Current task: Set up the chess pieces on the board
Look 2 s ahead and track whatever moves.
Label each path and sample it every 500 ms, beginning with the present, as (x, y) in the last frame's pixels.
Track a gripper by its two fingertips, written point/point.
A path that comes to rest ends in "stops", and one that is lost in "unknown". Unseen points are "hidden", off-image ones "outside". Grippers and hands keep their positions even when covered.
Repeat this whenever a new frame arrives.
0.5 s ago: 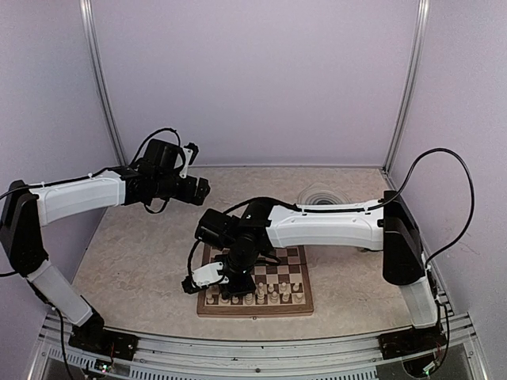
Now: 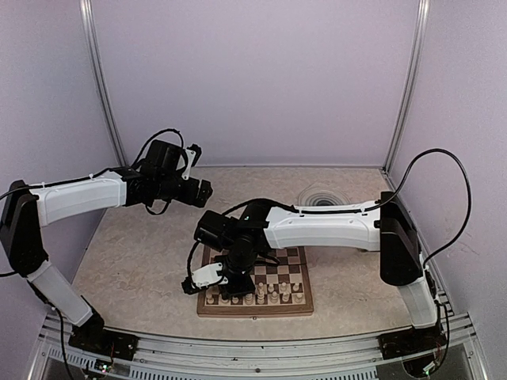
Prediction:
robot's left gripper: (184, 183)/(211, 192) (185, 185)/(212, 194) (183, 184)/(211, 194) (180, 172)/(209, 181) (172, 163)/(202, 168)
robot's right gripper: (225, 298)/(224, 294) (225, 300)/(223, 293) (225, 282)/(221, 269) (289, 199)/(291, 185) (353, 169)/(375, 152)

